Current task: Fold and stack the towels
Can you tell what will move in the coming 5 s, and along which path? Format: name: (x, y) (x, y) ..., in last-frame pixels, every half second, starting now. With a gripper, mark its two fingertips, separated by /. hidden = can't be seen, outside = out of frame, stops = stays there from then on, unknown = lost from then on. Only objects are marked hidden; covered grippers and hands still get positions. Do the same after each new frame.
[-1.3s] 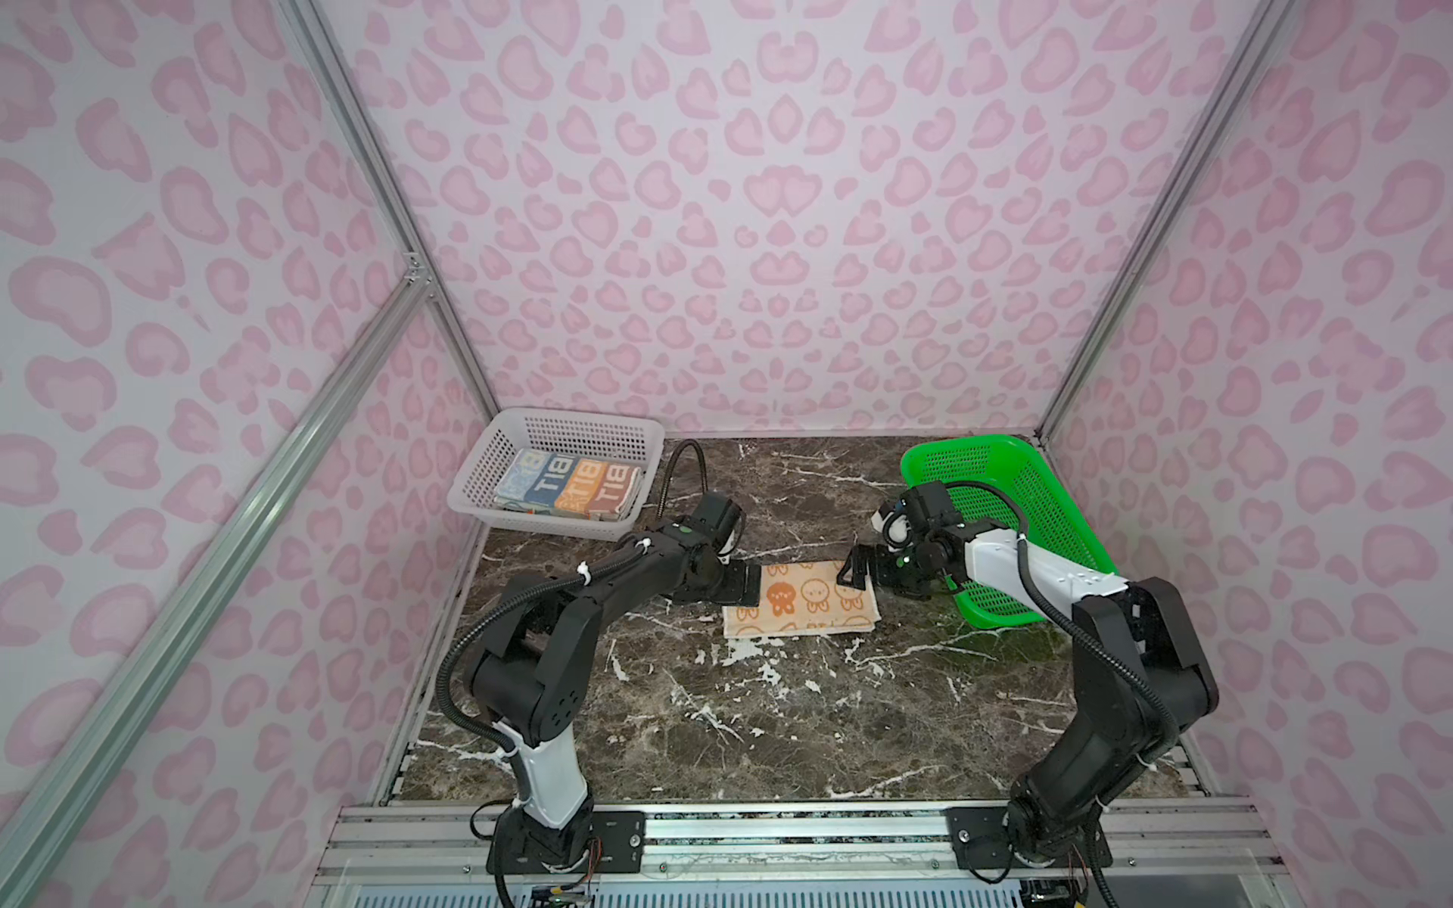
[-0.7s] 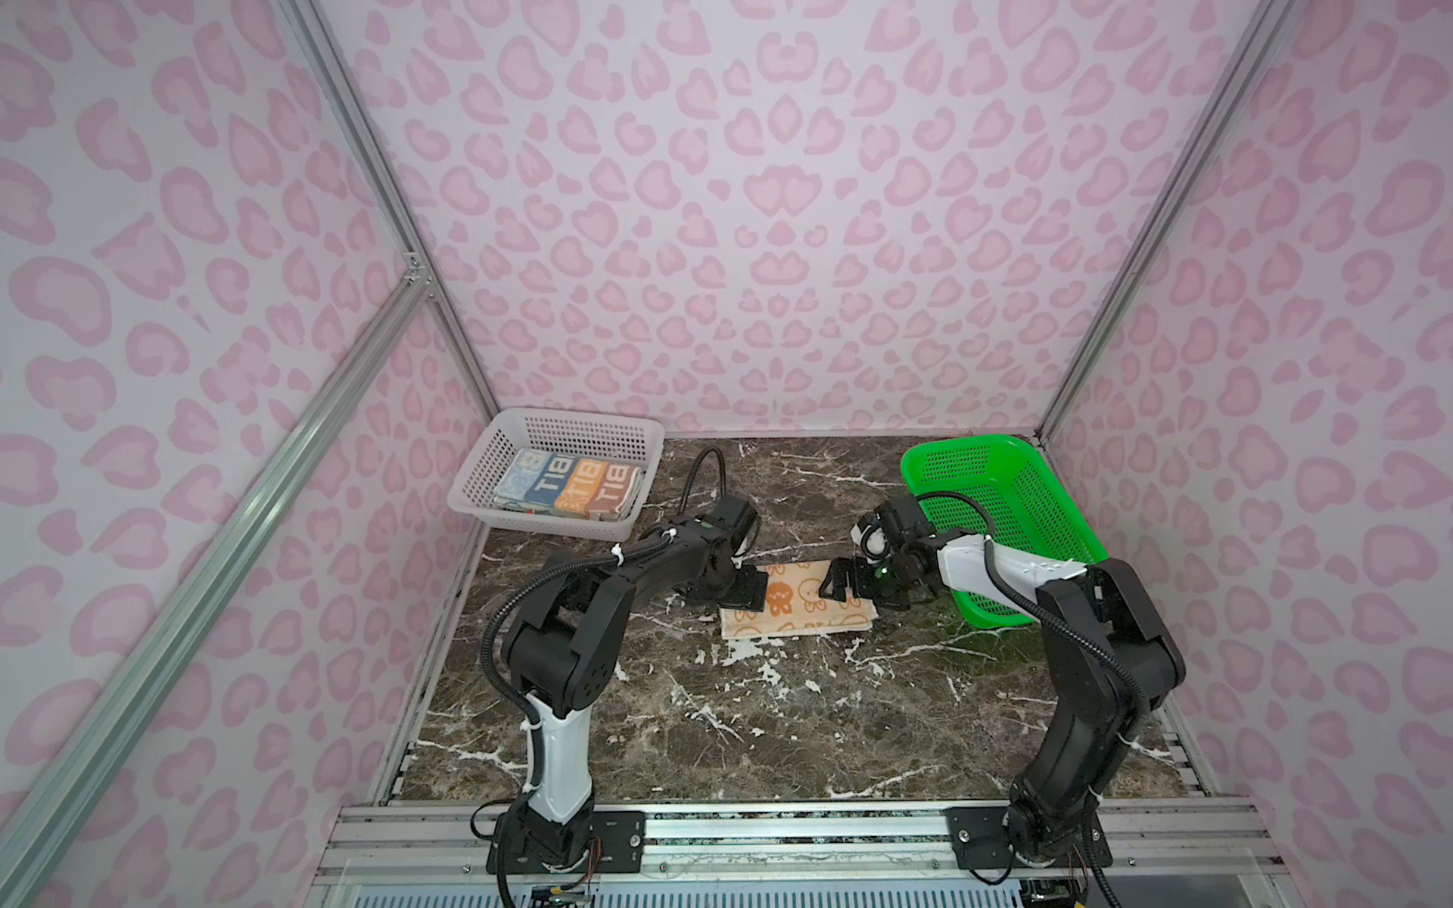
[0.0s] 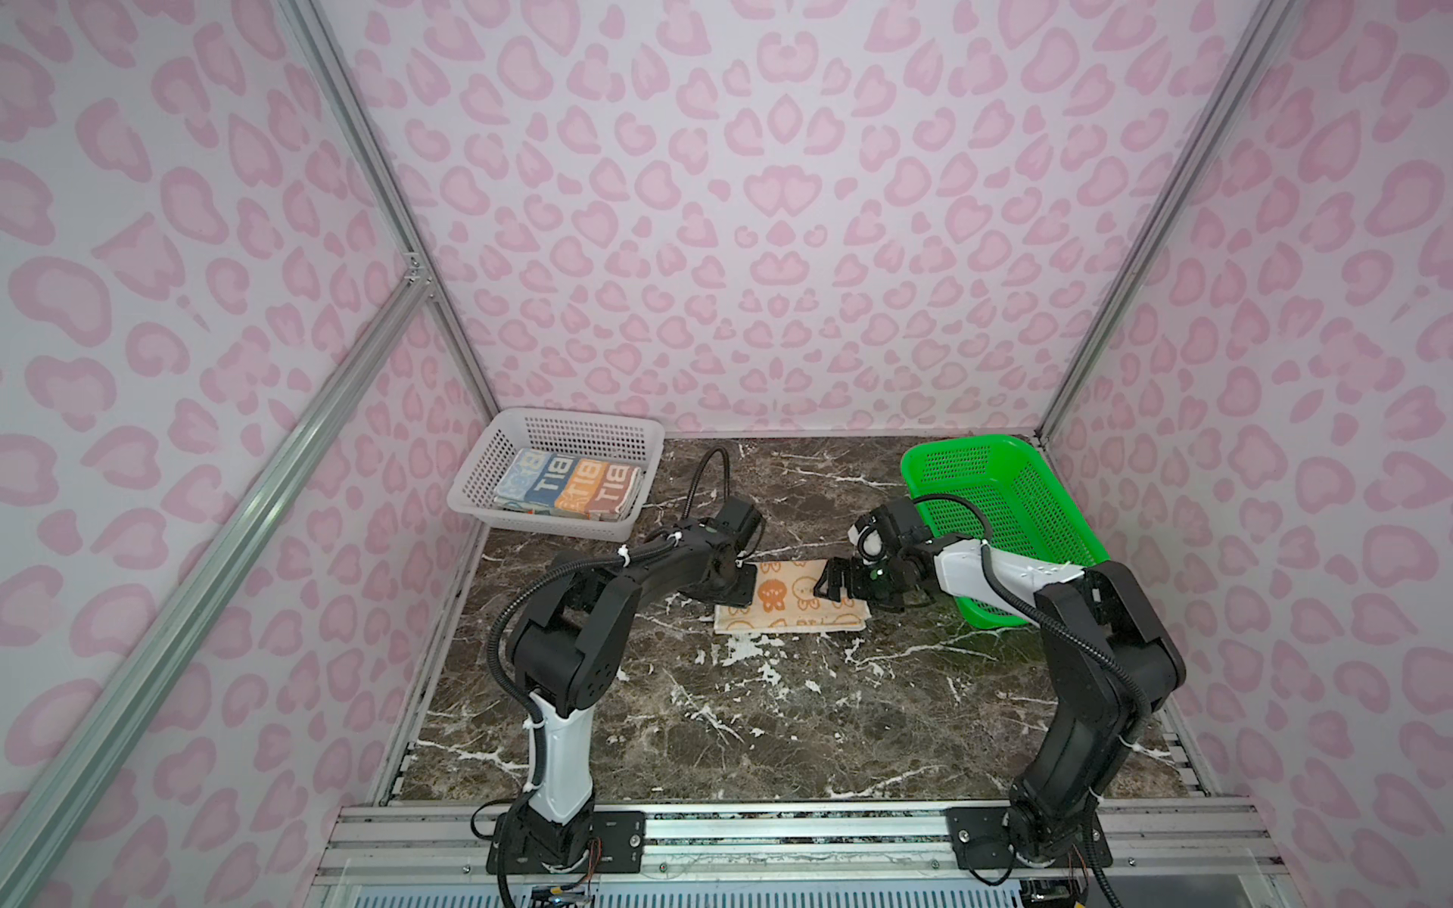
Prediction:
orange patterned folded towel: (792, 597) (785, 599) (713, 567) (662, 502) (638, 486) (615, 477) (592, 478) (574, 479) stops
robot's left gripper: (724, 604)/(744, 607) (729, 601)/(732, 601) (668, 535)/(670, 536) (629, 462)/(632, 463) (590, 444)/(592, 445) (562, 446)/(564, 448) (539, 450)/(541, 451) (534, 451)/(536, 452) (528, 462)/(534, 466) (502, 440)/(548, 460) (606, 362)/(654, 392)
robot's right gripper: (815, 593)/(858, 603) (811, 586)/(855, 595) (779, 539)/(823, 535) (758, 509)/(802, 501) (728, 483)/(770, 474) (697, 477)/(737, 467) (696, 496)/(737, 488) (695, 497)/(735, 490) (695, 496)/(735, 489) (701, 484)/(742, 475) (827, 474)/(882, 467)

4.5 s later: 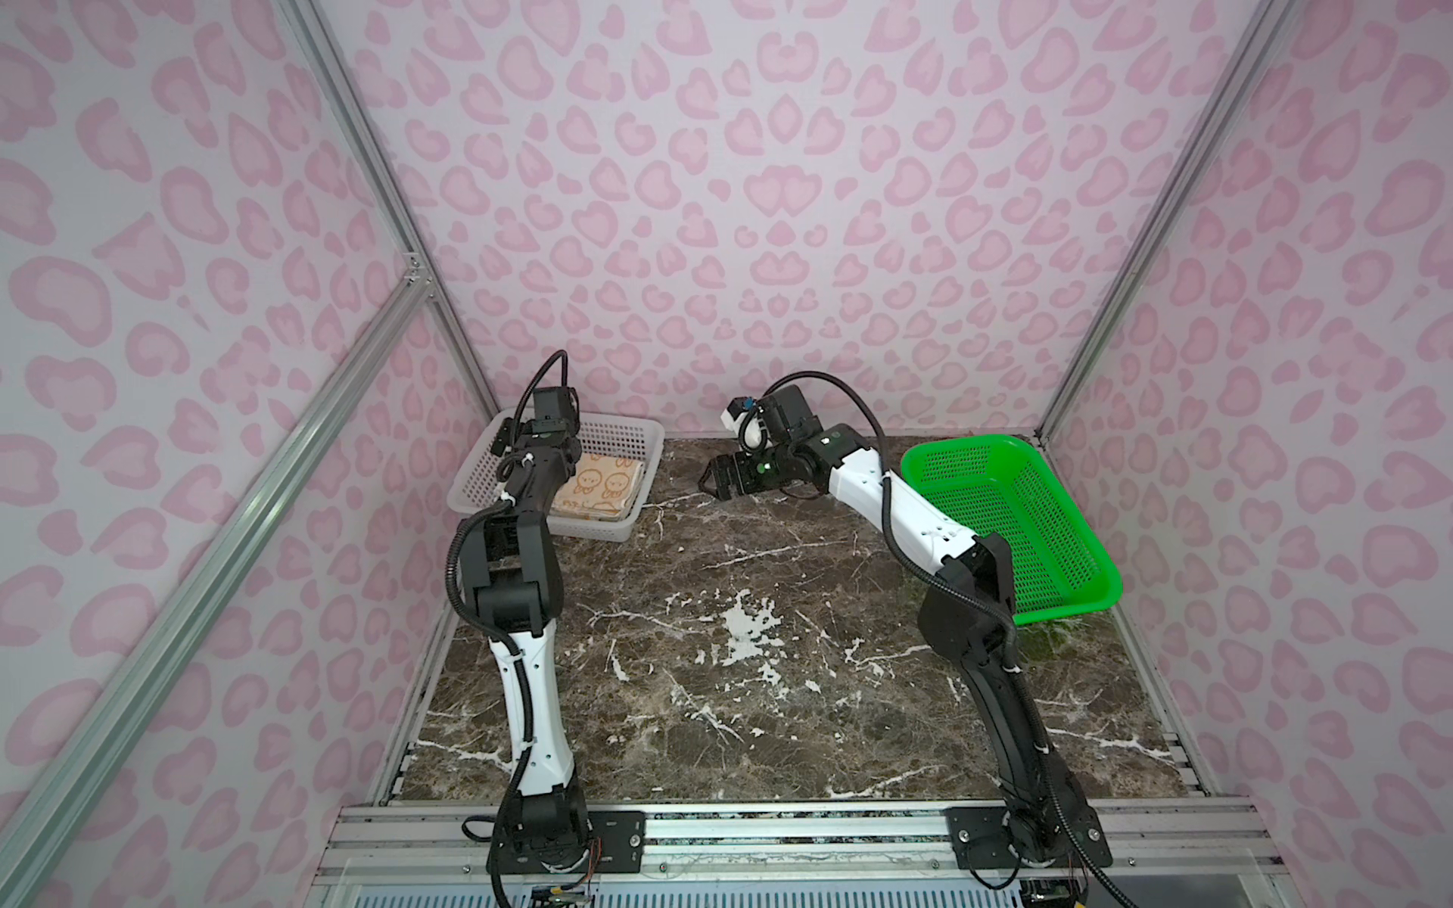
green plastic basket: (1006, 527) (1006, 527) (1006, 527) (990, 527) (928, 515) (845, 500) (817, 499) stops
robot's left gripper: (502, 440)/(548, 460) (606, 361)/(654, 392) (747, 418)/(794, 456) (769, 484)/(818, 518) (724, 491)/(777, 519) (664, 506)/(722, 523) (654, 509)/(714, 523) (569, 526)/(630, 521) (515, 556)/(572, 538) (540, 578)/(595, 564) (541, 565)/(598, 552)
robot's right gripper: (701, 484)/(742, 475) (827, 474)/(882, 466) (918, 557)/(966, 564) (918, 560)/(932, 562) (841, 521)/(846, 522) (756, 515)/(762, 516) (712, 504)/(759, 518) (852, 450)/(907, 465) (992, 554)/(1052, 581) (979, 559)/(1040, 575) (976, 551)/(1035, 565)

